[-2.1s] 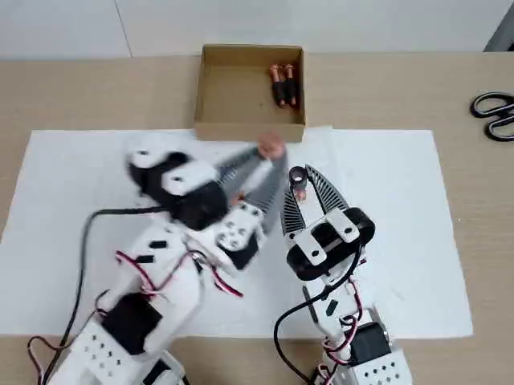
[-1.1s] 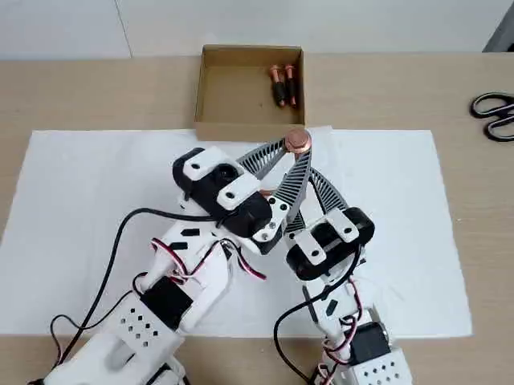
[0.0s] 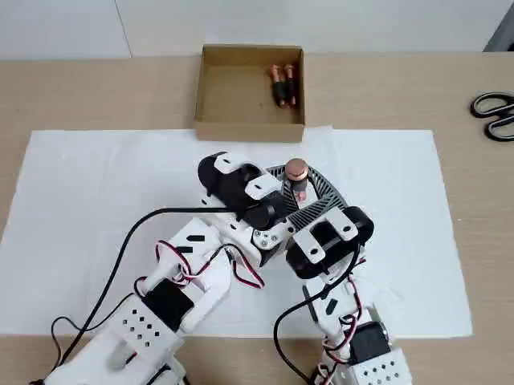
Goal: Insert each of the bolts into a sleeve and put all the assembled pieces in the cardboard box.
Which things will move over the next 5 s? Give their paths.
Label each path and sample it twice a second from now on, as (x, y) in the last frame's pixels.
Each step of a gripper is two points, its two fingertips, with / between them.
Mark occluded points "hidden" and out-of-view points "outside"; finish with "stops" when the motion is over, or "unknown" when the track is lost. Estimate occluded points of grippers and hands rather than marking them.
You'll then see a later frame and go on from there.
copper bolt: (297, 176) (299, 178) (315, 182) (322, 177) hidden hidden hidden hidden hidden hidden (252, 85)
black sleeve: (299, 180) (299, 181) (315, 186) hidden hidden hidden hidden hidden hidden hidden hidden
left gripper: (287, 166)/(313, 181) (268, 131)/(311, 154) (190, 129)/(204, 135) (161, 155)/(167, 156) (153, 158)/(159, 159) (144, 157)/(149, 158) stops
right gripper: (288, 175)/(308, 166) (288, 175)/(308, 166) (304, 177)/(324, 169) (311, 173)/(332, 166) (294, 136)/(312, 130) (273, 94)/(289, 89) (256, 81)/(271, 74) (249, 80)/(263, 71) (248, 79)/(265, 68) (244, 82)/(267, 67) (251, 86)/(278, 63)

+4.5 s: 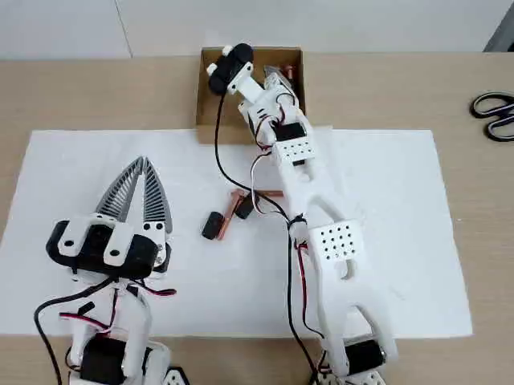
left gripper: (142, 156)/(147, 157) (142, 156)/(147, 157) (142, 156)/(147, 157) (142, 156)/(147, 157) (143, 158)/(148, 159) (153, 178)/(158, 179) (156, 198)/(161, 198) (145, 198)/(150, 198) stops
right gripper: (244, 82)/(267, 67) (251, 86)/(278, 63) (252, 107)/(281, 89) (251, 115)/(279, 99) (291, 133)/(315, 124) (278, 156)/(300, 148) (228, 193)/(250, 181) (235, 197)/(257, 190) (236, 197)/(259, 209) (237, 197)/(258, 205) (237, 194)/(257, 200)

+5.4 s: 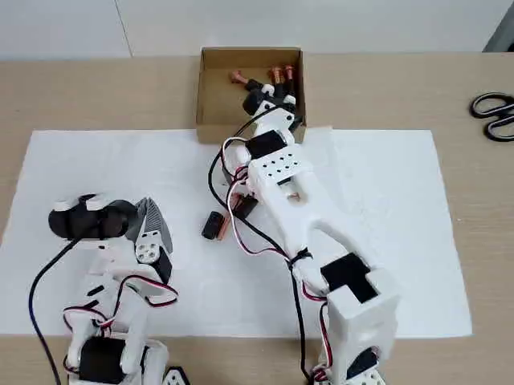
black sleeve: (246, 207) (250, 206) (255, 206) (259, 205) hidden (310, 183) (318, 179) stops
left gripper: (145, 198)/(150, 198) (145, 198)/(150, 198) (145, 198)/(150, 198) (145, 198)/(150, 198) (190, 196)/(194, 197) (190, 200)/(195, 201) (191, 203)/(196, 205) (174, 190)/(179, 192) (162, 178)/(169, 180) (196, 188)/(203, 189) (215, 195)/(227, 197)
right gripper: (238, 192)/(257, 197) (242, 193)/(261, 198) (247, 194)/(265, 199) (251, 196)/(269, 201) (260, 195)/(279, 191) (300, 183)/(320, 178) (308, 178)/(328, 176) (311, 176)/(329, 175) stops

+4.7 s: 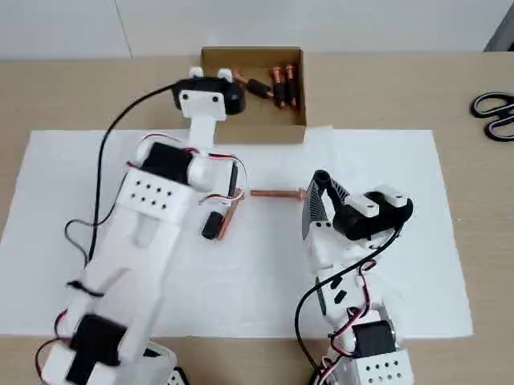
copper bolt: (230, 213) (230, 213) (230, 213) (229, 213) (225, 212) (229, 204) (239, 165) (226, 120) (193, 108) (176, 134) (204, 133)
black sleeve: (322, 180) (321, 180) (351, 177) (366, 176) (366, 176) (364, 176) (342, 178) (296, 186) (280, 191) (269, 195) (268, 194)
left gripper: (209, 192)/(217, 193) (218, 197)/(234, 199) (227, 194)/(252, 202) (223, 198)/(246, 207) (216, 204)/(236, 210) (224, 194)/(238, 200) (235, 150)/(250, 154) (219, 108)/(238, 111) (183, 106)/(207, 107) (163, 131)/(188, 128) (184, 126)/(211, 120)
right gripper: (313, 176)/(331, 177) (312, 176)/(330, 177) (343, 174)/(360, 176) (358, 173)/(375, 176) (358, 173)/(375, 176) (356, 173)/(373, 176) (334, 176)/(351, 177) (288, 185)/(305, 181) (271, 192)/(287, 183) (260, 197)/(276, 186) (260, 196)/(276, 186)

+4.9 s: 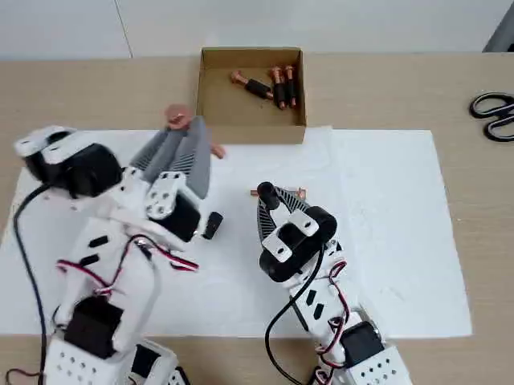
copper bolt: (193, 131) (248, 144) (260, 149) (261, 152) (264, 163) (268, 177) (281, 203) (294, 229) (301, 246) (297, 249) (297, 249)
black sleeve: (268, 195) (269, 190) (269, 187) (269, 184) hidden hidden hidden hidden (240, 233) stops
left gripper: (173, 124)/(199, 117) (232, 131)/(256, 131) (245, 136)/(268, 139) (247, 141)/(269, 145) (252, 153)/(274, 156) (253, 160)/(279, 164) (238, 147)/(286, 160) (223, 134)/(293, 155) (214, 124)/(296, 151) (214, 118)/(292, 146) (175, 170)/(199, 173)
right gripper: (259, 197)/(275, 187) (260, 191)/(276, 180) (260, 188)/(276, 177) (260, 185)/(275, 175) (264, 184)/(279, 174) (266, 184)/(282, 174) (265, 188)/(277, 180) (263, 191)/(273, 185) (278, 188)/(285, 184) (317, 176)/(323, 173) (304, 206)/(309, 204)

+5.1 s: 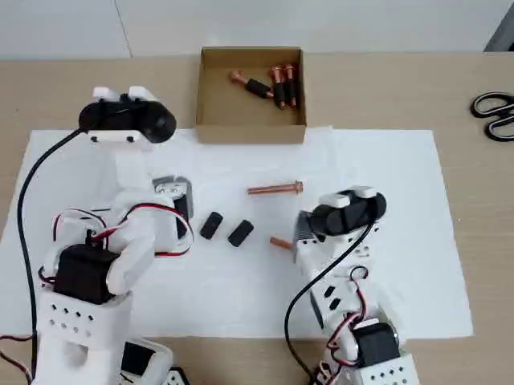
black sleeve: (240, 233) (240, 233) (240, 233) (240, 233) (240, 233) (240, 233) (240, 233) (236, 231) (231, 227) hidden (312, 192)
left gripper: (167, 180)/(180, 179) (153, 193)/(164, 191) (153, 196)/(165, 194) (153, 196)/(165, 194) (153, 196)/(165, 194) (153, 196)/(165, 194) (153, 196)/(165, 194) (153, 196)/(165, 194) (153, 196)/(165, 194) (174, 213)/(186, 213) (193, 220)/(206, 221)
right gripper: (301, 212)/(307, 210) (274, 212)/(282, 208) (246, 227)/(261, 221) (229, 231)/(251, 227) (226, 228)/(250, 230) (226, 226)/(249, 234) (227, 228)/(248, 236) (226, 227)/(244, 235) (222, 225)/(240, 230) (264, 195)/(282, 189) (298, 192)/(320, 191)

